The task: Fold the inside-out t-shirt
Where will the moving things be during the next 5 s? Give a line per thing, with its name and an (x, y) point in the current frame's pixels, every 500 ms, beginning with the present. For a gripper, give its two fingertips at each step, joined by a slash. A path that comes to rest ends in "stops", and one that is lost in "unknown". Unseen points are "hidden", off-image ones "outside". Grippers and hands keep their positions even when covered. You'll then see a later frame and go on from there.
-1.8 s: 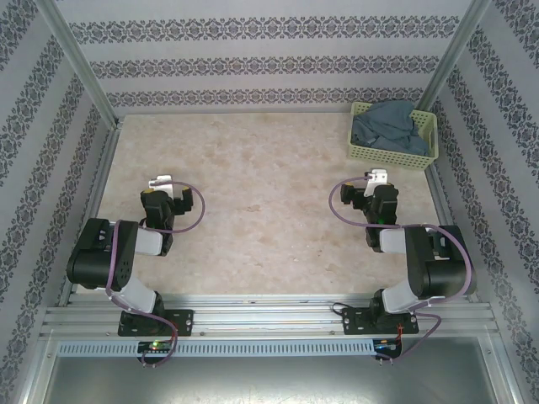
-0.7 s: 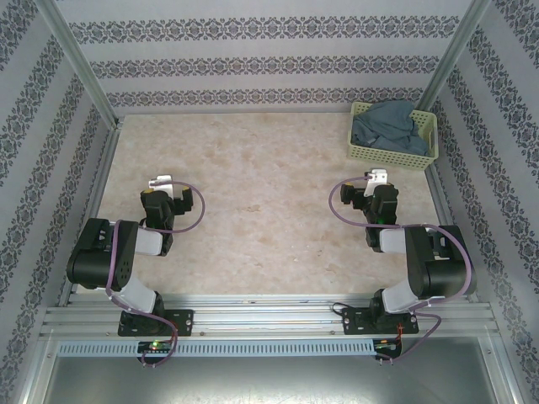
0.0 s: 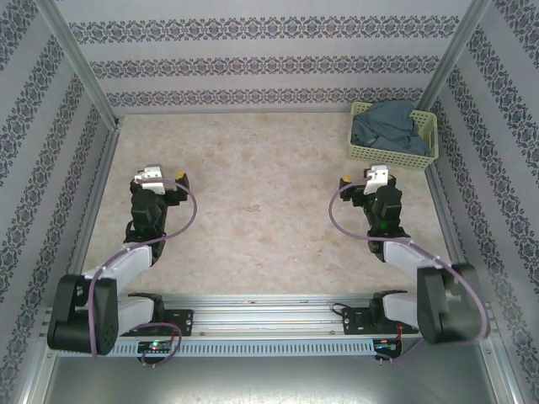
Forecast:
blue-gray t-shirt: (388, 129) (388, 129) (388, 129) (388, 129) (388, 130) (380, 130) (371, 130) (334, 114) (298, 99) (263, 115) (262, 179)
green plastic basket: (393, 136) (393, 136) (393, 136) (393, 136) (393, 136) (388, 136) (382, 136) (374, 136) (366, 137) (360, 137) (360, 137)
robot's left gripper: (147, 175)/(179, 173) (140, 175)/(163, 157) (178, 182)/(197, 167) (194, 178)/(216, 169) (197, 181)/(219, 173) (196, 184)/(219, 175) (194, 184)/(217, 175) (194, 185)/(217, 175) (194, 184)/(216, 175) (179, 182)/(204, 172) (196, 191)/(220, 183)
robot's right gripper: (347, 176)/(377, 175) (374, 146)/(403, 157) (371, 139)/(396, 155) (374, 120)/(396, 136) (379, 121)/(398, 138) (382, 131)/(391, 142) (371, 132)/(371, 132) (361, 107)/(361, 107) (332, 73)/(333, 73) (276, 96)/(278, 95) (284, 169)/(303, 171)

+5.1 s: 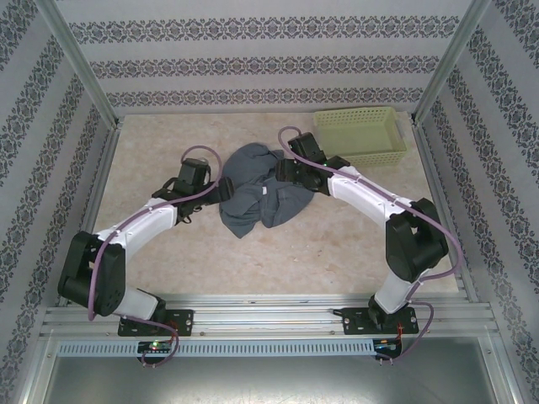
blue-gray t-shirt: (264, 188) (264, 188) (254, 178) (249, 200) (247, 215) (246, 215) (249, 212) (248, 208) (243, 206) (242, 206) (269, 222)
robot's left gripper: (202, 193)/(227, 187) (228, 212)/(237, 211) (213, 172)/(213, 172) (182, 143)/(182, 143) (183, 183)/(197, 177) (190, 212)/(215, 209) (219, 231)/(236, 229) (228, 213)/(248, 209) (229, 172)/(247, 166) (218, 200)/(234, 194) (239, 218)/(260, 214)
robot's right gripper: (282, 171)/(301, 173) (283, 197)/(296, 199) (307, 166)/(307, 166) (343, 148)/(343, 148) (299, 189)/(320, 189) (311, 218)/(330, 221) (282, 191)/(294, 193) (269, 163)/(285, 165) (273, 226)/(291, 224) (277, 213)/(293, 211) (286, 181)/(304, 181)

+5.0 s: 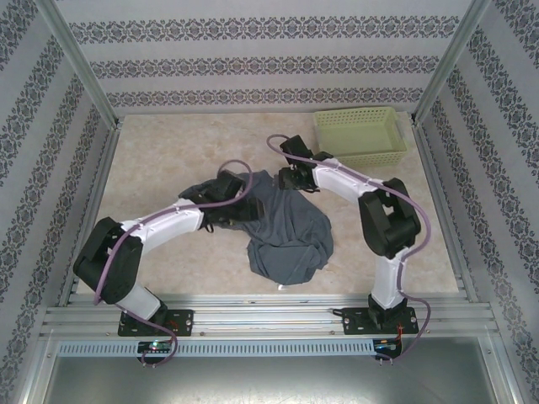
blue-gray t-shirt: (269, 222) (269, 222) (269, 222) (267, 223) (265, 213) (263, 198) (261, 189) (258, 179) (257, 177) (257, 181) (257, 184)
robot's left gripper: (239, 216)/(259, 212) (208, 168)/(228, 163) (214, 184)/(232, 183) (217, 190)/(217, 190) (200, 169)/(200, 169) (187, 146)/(187, 146) (163, 95)/(163, 95) (178, 101)/(178, 101) (148, 92)/(148, 92) (85, 66)/(85, 66) (164, 65)/(164, 65)
robot's right gripper: (287, 181)/(304, 181) (304, 208)/(322, 208) (308, 210)/(324, 212) (318, 200)/(318, 200) (332, 177)/(333, 177) (334, 158)/(335, 158) (336, 109)/(336, 109) (325, 125)/(325, 125) (343, 110)/(344, 110) (381, 78)/(381, 78) (329, 73)/(329, 73)

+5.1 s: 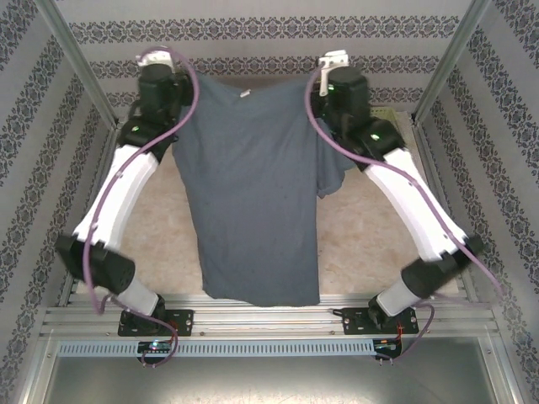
blue-gray t-shirt: (257, 185) (252, 190) (248, 194) (247, 194) (247, 194) (246, 191) stops
robot's left gripper: (175, 75)/(175, 75) (190, 127)/(190, 127) (176, 108)/(187, 105) (183, 152)/(201, 144) (206, 220)/(224, 215) (209, 215)/(230, 209) (214, 224)/(239, 229) (232, 262)/(249, 276) (235, 270)/(247, 280) (242, 273)/(246, 276) (245, 260)/(246, 260)
robot's right gripper: (322, 84)/(322, 84) (290, 118)/(290, 118) (286, 106)/(300, 106) (296, 133)/(317, 133) (294, 227)/(313, 228) (294, 210)/(311, 213) (297, 215)/(316, 216) (302, 228)/(321, 231) (312, 225)/(333, 230) stops

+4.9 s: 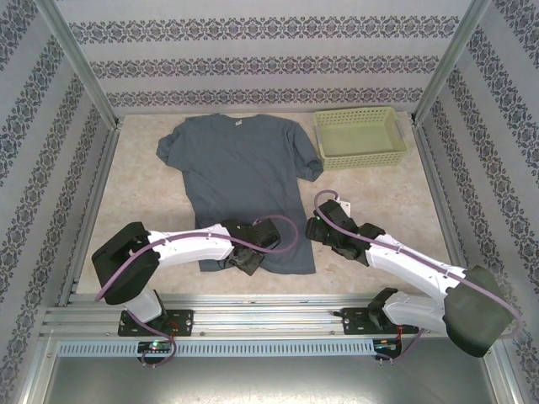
blue-gray t-shirt: (245, 189) (245, 189) (245, 188) (245, 188) (245, 187) (245, 186) (247, 184) (248, 183) (248, 183) (247, 182) (250, 177)
robot's left gripper: (245, 260)/(246, 261) (247, 257)/(247, 257) (247, 245)/(247, 245) (245, 243)/(245, 243) (239, 241)/(256, 248) (229, 226)/(245, 230) (253, 197)/(253, 197) (249, 183)/(249, 183) (247, 183)/(247, 183) (239, 177)/(239, 177) (248, 165)/(248, 165)
robot's right gripper: (313, 226)/(333, 231) (299, 239)/(319, 241) (271, 252)/(292, 244) (266, 249)/(273, 246) (275, 225)/(275, 225) (277, 222)/(277, 222) (292, 209)/(303, 207) (253, 246)/(267, 232) (232, 258)/(243, 241) (243, 226)/(257, 213) (245, 197)/(264, 189)

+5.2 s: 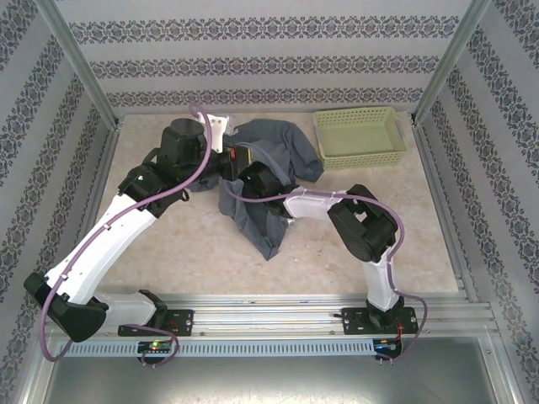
blue-gray t-shirt: (252, 174) (246, 172) (241, 170) (242, 187) (244, 205) (248, 209) (252, 214) (256, 218) (261, 219) (265, 219) (267, 215)
robot's left gripper: (249, 152)/(249, 152) (248, 131)/(248, 131) (230, 119)/(230, 119) (194, 112)/(194, 112) (187, 159)/(187, 159) (197, 195)/(212, 191) (241, 204)/(255, 205) (227, 195)/(227, 195) (246, 200)/(255, 201) (248, 206)/(257, 208) (229, 196)/(229, 196)
robot's right gripper: (246, 184)/(265, 177) (246, 176)/(265, 172) (255, 179)/(261, 177) (258, 190)/(258, 190) (253, 204)/(253, 204) (257, 203)/(257, 203) (261, 205)/(261, 205) (259, 204)/(259, 204) (264, 202)/(264, 202) (264, 203)/(264, 203) (271, 205)/(271, 205)

